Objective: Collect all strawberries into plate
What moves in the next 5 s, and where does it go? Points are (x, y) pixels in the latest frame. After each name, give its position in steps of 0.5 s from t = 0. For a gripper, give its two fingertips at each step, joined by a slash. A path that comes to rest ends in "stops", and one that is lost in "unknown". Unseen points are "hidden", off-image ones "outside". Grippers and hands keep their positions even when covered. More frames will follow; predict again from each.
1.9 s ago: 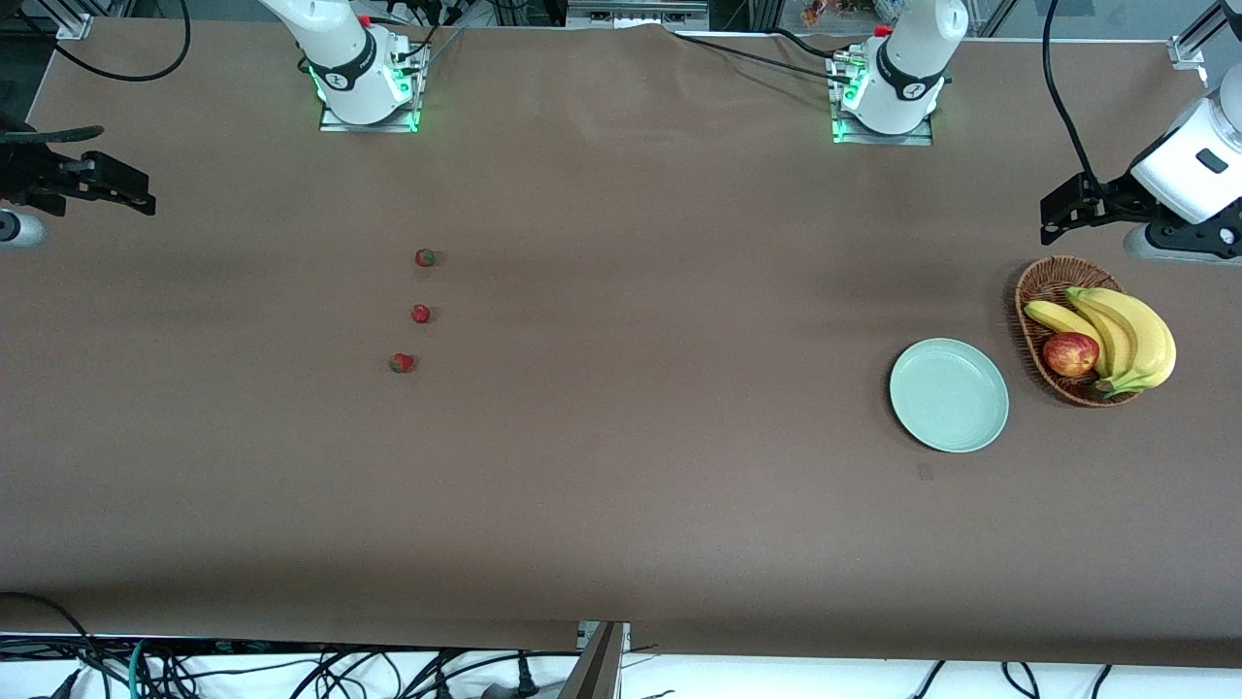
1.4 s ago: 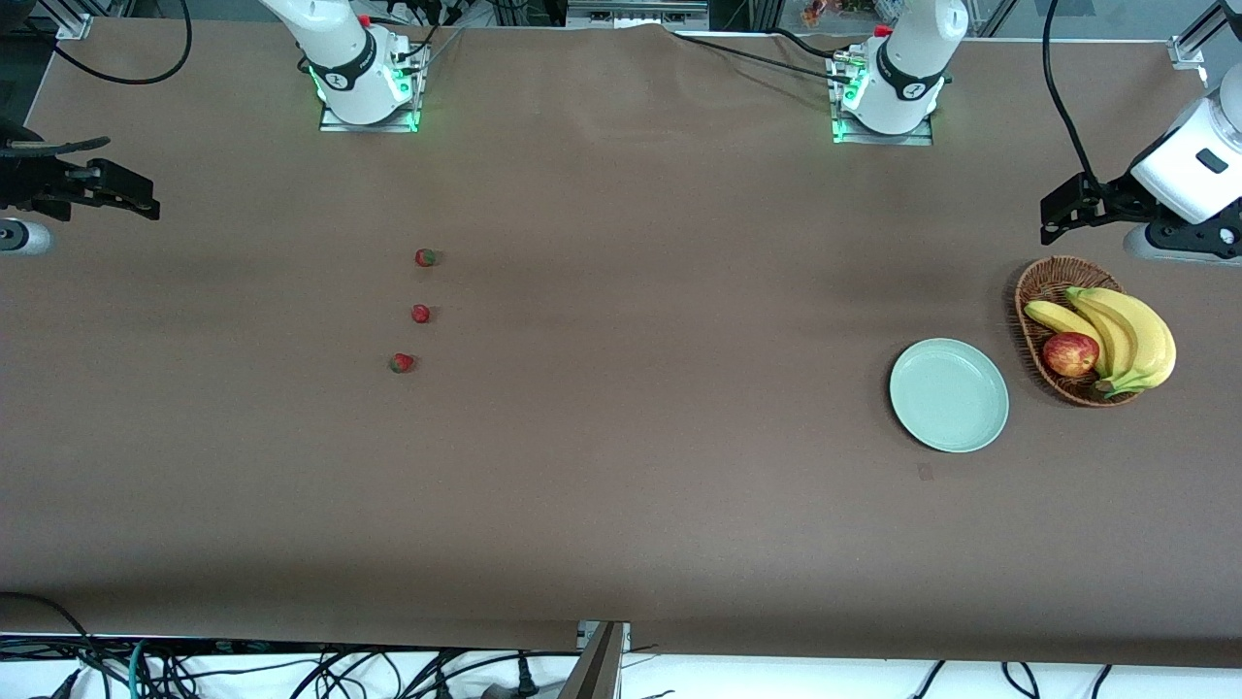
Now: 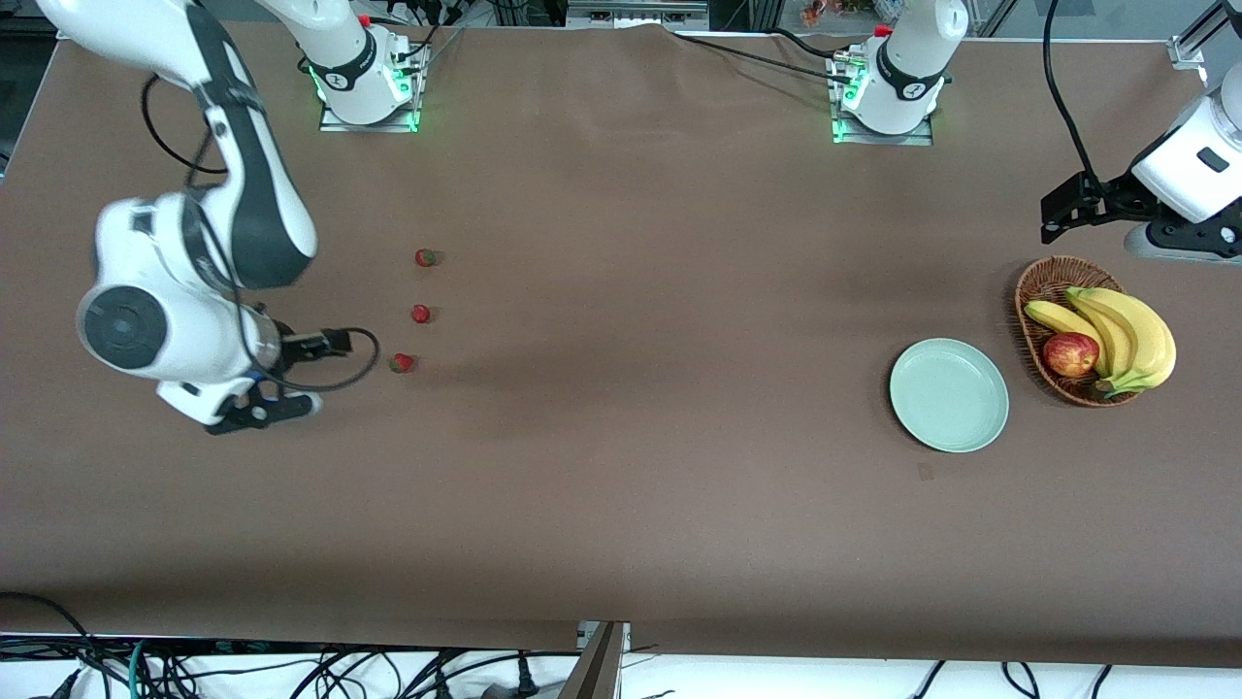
red strawberry: (402, 363) (402, 363) hidden hidden hidden hidden (697, 332) (710, 334) (732, 337) stops
robot's left gripper: (1046, 237)/(1129, 244) (1046, 237)/(1129, 244) (1045, 235)/(1128, 242) (1045, 235)/(1127, 242) (1045, 235)/(1127, 242) (1045, 235)/(1127, 242) (1045, 235)/(1127, 242) (1044, 234)/(1126, 242) (1040, 235)/(1122, 242) (918, 286)/(982, 297) (771, 330)/(827, 331)
robot's right gripper: (276, 362)/(337, 350) (337, 394)/(391, 384) (361, 371)/(411, 366) (371, 361)/(416, 357) (390, 361)/(405, 360) (484, 366)/(500, 366) (643, 343)/(658, 345) (722, 316)/(737, 317) (678, 341)/(725, 349) (522, 372)/(578, 374) (388, 361)/(445, 362)

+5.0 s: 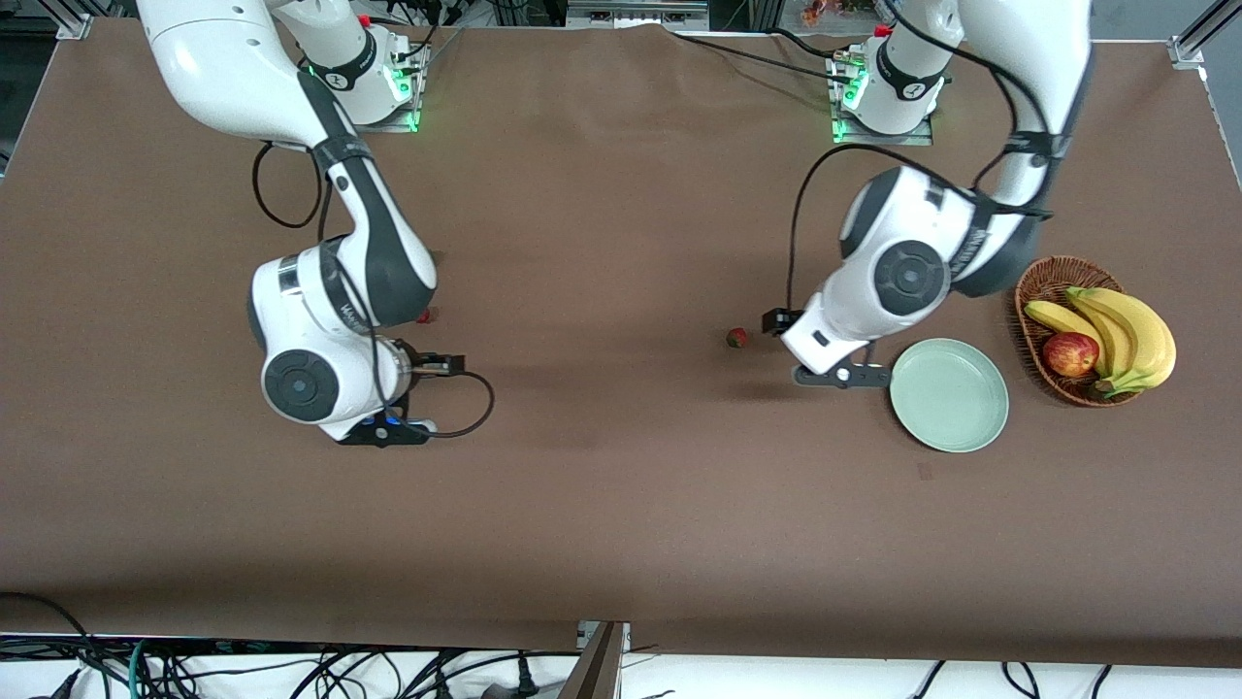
red strawberry: (736, 338) hidden hidden hidden hidden hidden hidden (963, 371) hidden hidden hidden
red strawberry: (421, 313) (421, 313) hidden hidden hidden hidden (611, 363) (676, 350) (725, 342) (739, 346) (748, 352)
robot's left gripper: (774, 329)/(831, 331) (710, 319)/(760, 318) (719, 337)/(751, 337) (742, 342)/(760, 341) (885, 362)/(906, 365) (956, 367)/(973, 374) (946, 365)/(979, 382) (947, 360)/(996, 386) (907, 358)/(958, 379) (882, 359)/(934, 373) (826, 362)/(876, 362)
robot's right gripper: (392, 362)/(448, 363) (370, 341)/(424, 343) (378, 319)/(428, 322) (392, 309)/(439, 311) (410, 309)/(430, 309) (443, 330)/(459, 330) (571, 354)/(587, 357) (678, 348)/(693, 351) (731, 337)/(745, 340) (708, 340)/(749, 349) (593, 356)/(647, 365)

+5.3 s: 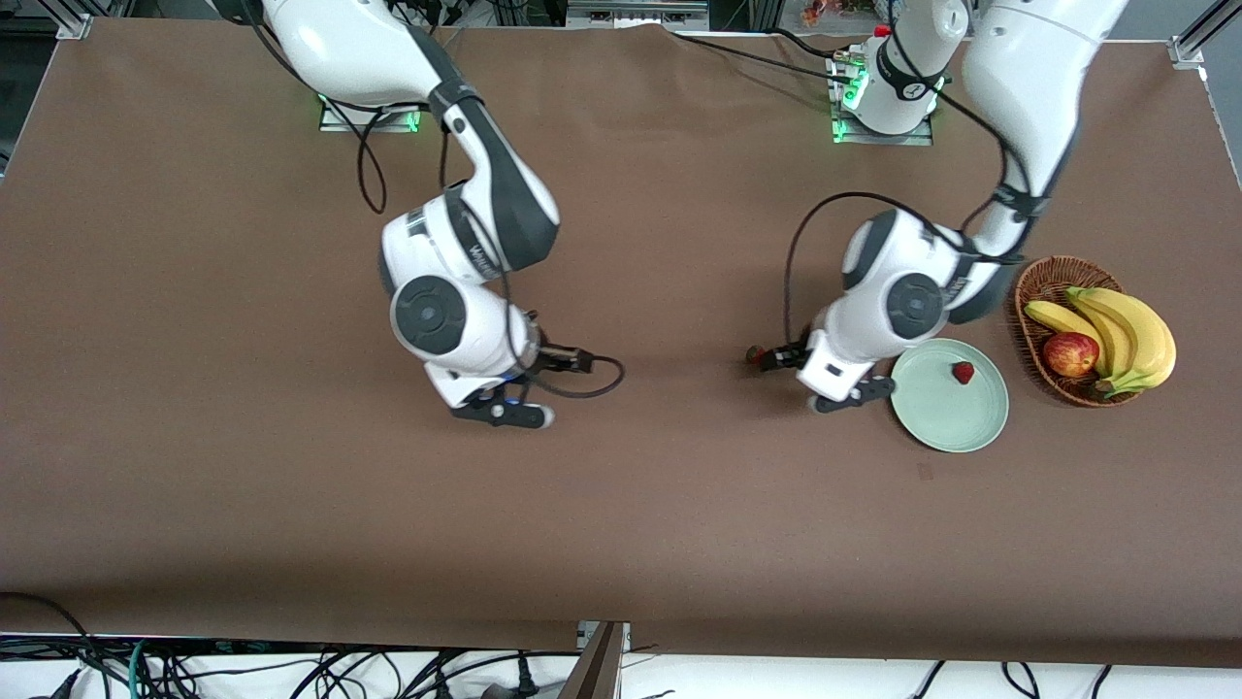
red strawberry: (753, 355) hidden hidden hidden hidden hidden hidden hidden (959, 419) hidden hidden
robot's left gripper: (761, 363)/(809, 349) (734, 372)/(774, 347) (741, 365)/(766, 347) (761, 359)/(775, 350) (842, 353)/(861, 347) (917, 367)/(936, 368) (945, 384)/(962, 391) (966, 403)/(984, 416) (961, 399)/(1001, 429) (955, 394)/(1001, 428) (893, 388)/(943, 407)
robot's right gripper: (512, 358)/(569, 365) (389, 351)/(446, 348) (368, 330)/(421, 328) (389, 292)/(437, 291) (386, 266)/(433, 266) (406, 255)/(452, 258) (407, 251)/(448, 253) (423, 250)/(437, 251) (456, 298)/(470, 299) (629, 343)/(642, 348) (724, 341)/(735, 345)

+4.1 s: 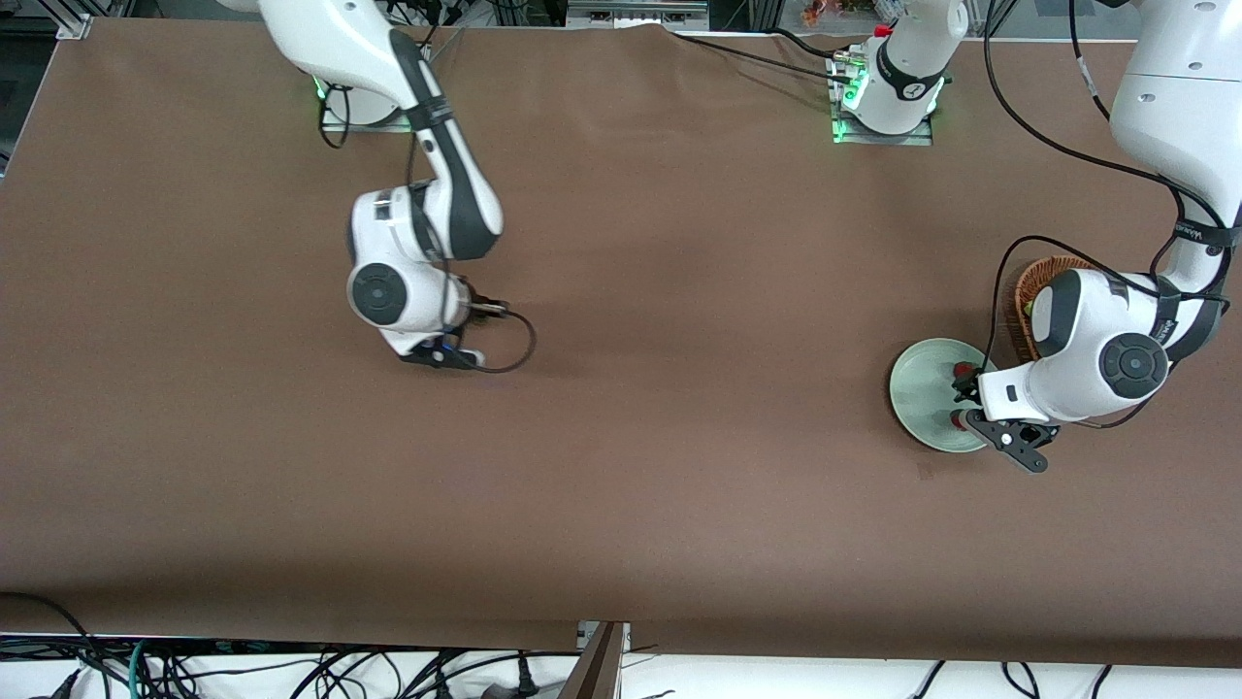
robot's left gripper: (960, 398)/(1004, 431) (948, 392)/(995, 425) (880, 386)/(929, 403) (847, 385)/(894, 394) (790, 388)/(837, 385) (726, 377)/(772, 367) (725, 376)/(764, 368) (737, 378)/(757, 374) (832, 370)/(856, 368) (925, 374)/(950, 377) (914, 374)/(953, 379)
robot's right gripper: (481, 309)/(495, 311) (656, 349)/(669, 354) (731, 339)/(742, 343) (711, 345)/(747, 355) (590, 356)/(644, 366) (422, 360)/(482, 355) (260, 326)/(331, 319) (154, 242)/(237, 236) (98, 180)/(185, 178) (107, 179)/(193, 177) (108, 179)/(193, 178)

